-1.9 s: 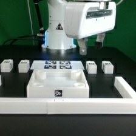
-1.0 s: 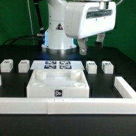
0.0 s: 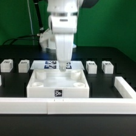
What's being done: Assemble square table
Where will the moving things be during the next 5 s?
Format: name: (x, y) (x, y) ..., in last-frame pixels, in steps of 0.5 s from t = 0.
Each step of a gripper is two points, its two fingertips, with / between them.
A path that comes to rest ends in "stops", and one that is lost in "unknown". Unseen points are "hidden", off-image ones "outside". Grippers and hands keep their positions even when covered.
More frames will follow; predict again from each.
white square tabletop: (58, 83) (58, 83) (61, 84) (62, 84) (71, 85) (89, 88) (94, 89) stops
gripper: (63, 68)/(62, 61) (56, 80)/(54, 72) (55, 77)/(54, 75) (55, 76)/(54, 75) (62, 77)/(62, 76) (82, 81)/(82, 81) (86, 82)/(85, 81) (86, 84)/(84, 79) (86, 86)/(84, 77) (86, 86)/(84, 77) (95, 69)/(100, 63)

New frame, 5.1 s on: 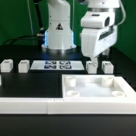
white table leg: (108, 67) (108, 67) (108, 67) (108, 67) (108, 67) (108, 67) (108, 67) (108, 67) (110, 67) (110, 67) (108, 57)
gripper: (98, 67)/(105, 61) (98, 67)/(111, 62) (108, 63)/(126, 61) (105, 60)/(123, 59) (104, 61)/(122, 61) (103, 62)/(120, 62) (103, 64)/(120, 64) (104, 66)/(120, 66) (108, 66)/(115, 66) (108, 66)/(115, 66) (105, 55)/(113, 54)

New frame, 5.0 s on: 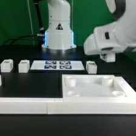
white table leg: (108, 57) (107, 45) (110, 41) (111, 46) (121, 47) (119, 53) (125, 68) (125, 73) (123, 78) (122, 80) (120, 80)
gripper: (105, 55)/(113, 54) (104, 43)/(112, 42) (103, 38)/(113, 37) (105, 41)/(115, 40) (115, 40)/(126, 40) (114, 43)/(125, 42) (117, 60)/(128, 59) (118, 66)/(129, 65) (117, 71)/(127, 70) (115, 75)/(126, 74) (114, 76)/(127, 74)

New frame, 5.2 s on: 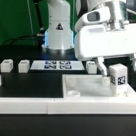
white table leg: (119, 80) (118, 80) (118, 80) (118, 80) (118, 80) (120, 80) (122, 80) (122, 80) (123, 81) (122, 81) (121, 81)
gripper: (111, 76)/(131, 74) (109, 76)/(132, 73) (108, 75)/(132, 72) (104, 72)/(128, 68) (111, 77)/(135, 72) (115, 76)/(131, 73) (116, 76)/(128, 74) (118, 76)/(130, 77) (118, 75)/(130, 78) (126, 76)/(132, 79) (123, 75)/(134, 80)

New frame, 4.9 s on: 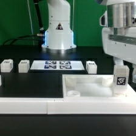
gripper: (126, 76)/(132, 80) (119, 76)/outside (109, 77)/outside (113, 78)/(131, 78) (111, 78)/(128, 80) (119, 76)/(126, 81) (125, 77)/(126, 81) (121, 76)/(134, 82) (114, 77)/outside (108, 80)/outside (108, 80)/(135, 78)

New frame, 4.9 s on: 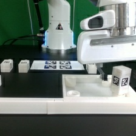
gripper: (108, 80)/(135, 78) (114, 80)/(128, 79) (114, 79)/(126, 80) (117, 78)/(122, 82) (116, 77)/(126, 83) (111, 77)/(134, 82) (107, 79)/(135, 79) (113, 79)/(128, 79) (114, 78)/(124, 80) (114, 77)/(121, 80) (119, 77)/(120, 81)

